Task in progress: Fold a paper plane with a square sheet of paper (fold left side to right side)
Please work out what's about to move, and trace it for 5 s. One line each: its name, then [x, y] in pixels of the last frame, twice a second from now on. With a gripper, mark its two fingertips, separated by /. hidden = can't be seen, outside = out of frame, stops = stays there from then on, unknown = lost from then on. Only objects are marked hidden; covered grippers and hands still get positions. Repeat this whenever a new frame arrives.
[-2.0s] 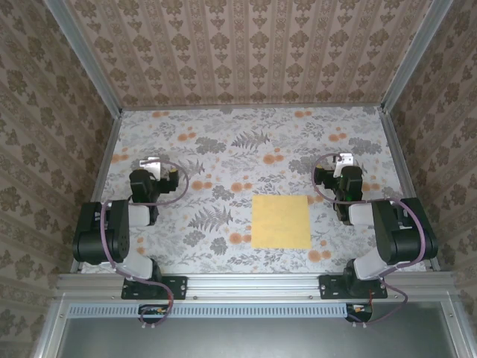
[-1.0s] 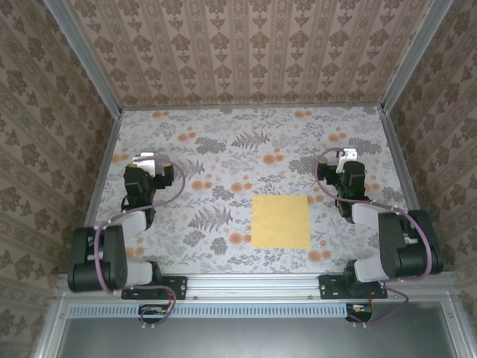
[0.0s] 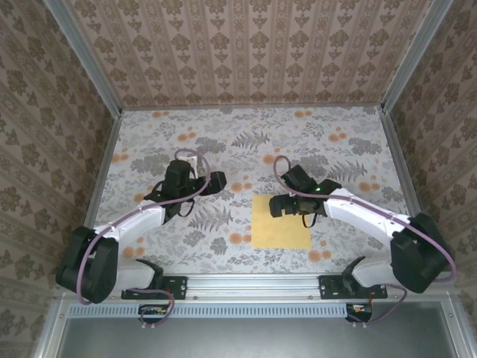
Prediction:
yellow paper sheet: [281, 222] [280, 221] [269, 211] [254, 198] [251, 195] [250, 195] [250, 195] [250, 195] [251, 195] [249, 193] [247, 192]
robot's left gripper: [201, 180]/[222, 177] [205, 181]/[226, 178] [199, 180]/[221, 176] [196, 179]/[219, 175] [199, 177]/[221, 173] [213, 188]/[230, 183] [231, 197]/[239, 193] [230, 201]/[237, 198] [230, 201]/[237, 198] [231, 200]/[238, 197] [230, 198]/[239, 194]
robot's right gripper: [276, 208]/[302, 205] [273, 223]/[297, 218] [267, 217]/[289, 212] [249, 200]/[271, 197] [245, 196]/[267, 193] [249, 180]/[273, 177] [260, 176]/[284, 175] [258, 178]/[281, 177] [252, 182]/[275, 180] [246, 192]/[265, 191] [248, 193]/[258, 192]

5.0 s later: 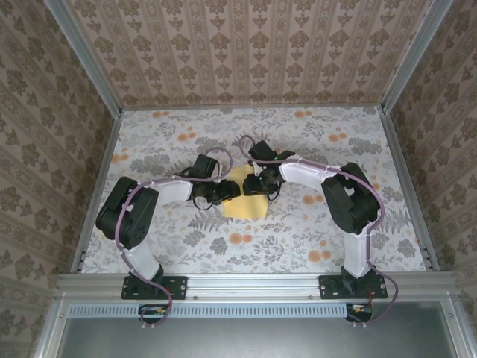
yellow paper sheet: [247, 192] [256, 176] [257, 156] [247, 149] [247, 150] [248, 155] [248, 178] [246, 204] [246, 207] [248, 207] [254, 206]
robot's left gripper: [230, 198]/[239, 195] [201, 172]/[214, 165] [203, 144]/[211, 144] [224, 138]/[228, 145] [229, 143]/[229, 143] [228, 147]/[228, 147] [229, 179]/[229, 179] [226, 202]/[226, 202] [226, 202]/[226, 202] [230, 197]/[237, 193] [242, 196]/[251, 191]
robot's right gripper: [248, 193]/[258, 192] [256, 173]/[261, 173] [254, 154]/[256, 153] [247, 150]/[248, 148] [248, 151]/[250, 148] [257, 151]/[266, 147] [265, 174]/[280, 173] [270, 195]/[278, 196] [269, 204]/[270, 204] stops

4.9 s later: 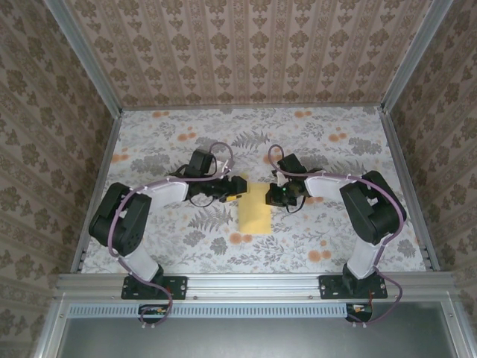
robot's left gripper: [241, 195]/[249, 191] [247, 197]/[252, 194] [250, 196]/[250, 196] [249, 197]/[250, 196] [249, 197]/[249, 196] [244, 198]/[249, 196] [239, 202]/[248, 199] [243, 206]/[251, 204] stops
robot's right gripper: [267, 203]/[268, 203] [267, 203]/[268, 203] [267, 192]/[269, 192] [257, 190]/[265, 192] [258, 196]/[260, 197] [262, 196]/[262, 196] [267, 201]/[267, 201] [267, 202]/[268, 202] [269, 200]/[274, 201] [280, 190]/[294, 194] [283, 186]/[299, 191]

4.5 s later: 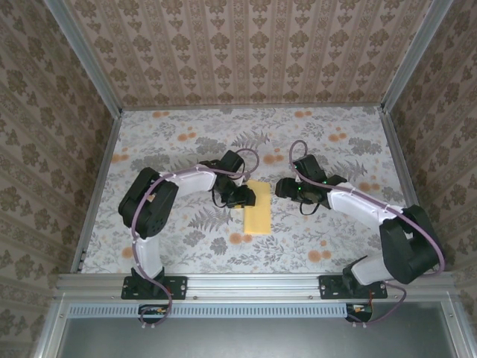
robot's left gripper: [244, 207]/[252, 206] [244, 207]/[253, 206] [244, 207]/[253, 206] [244, 207]/[253, 207] [244, 207]/[253, 207] [244, 207]/[253, 207] [244, 207]/[253, 207] [243, 204]/[253, 204] [249, 194]/[254, 194] [253, 205]/[256, 204] [249, 208]/[250, 208]
robot's right gripper: [279, 190]/[294, 194] [283, 186]/[299, 191] [283, 187]/[299, 191] [280, 188]/[295, 192] [277, 192]/[288, 196] [265, 202]/[266, 202] [265, 207]/[265, 207] stops

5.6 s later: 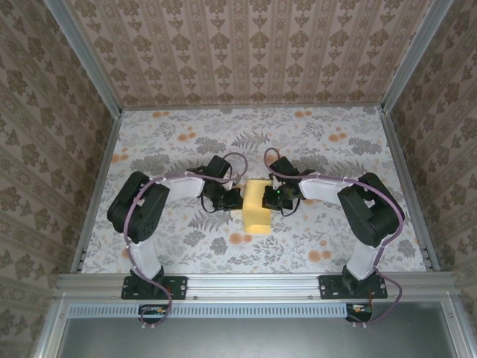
robot's left gripper: [240, 208]/[241, 208] [244, 204]/[244, 204] [251, 208]/[252, 208] [251, 208]/[252, 208] [251, 209]/[252, 208] [251, 209]/[252, 208] [251, 210]/[252, 210] [247, 220]/[248, 220] [248, 229]/[249, 228] [244, 234]/[246, 234] [249, 208]/[251, 208]
robot's right gripper: [265, 207]/[265, 207] [265, 207]/[265, 207] [265, 207]/[265, 207] [264, 207]/[265, 207] [258, 196]/[258, 196] stops

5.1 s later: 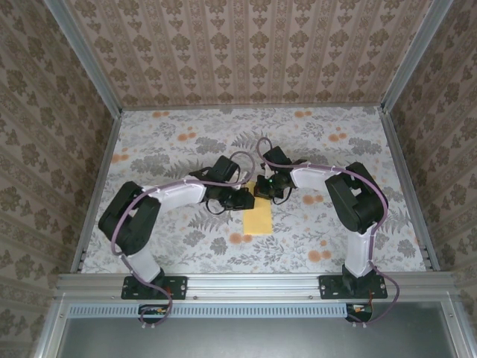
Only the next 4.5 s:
robot's left gripper: [251, 208]/[253, 207] [251, 214]/[253, 214] [253, 215]/[255, 215] [253, 215]/[255, 215] [253, 215]/[255, 215] [253, 208]/[254, 208] [251, 206]/[251, 206] [251, 205]/[251, 205] [246, 195]/[247, 195] [245, 186]/[246, 186]
robot's right gripper: [257, 196]/[257, 196] [257, 196]/[257, 196] [262, 184]/[267, 185] [270, 216]/[270, 216] [266, 225]/[266, 225] stops

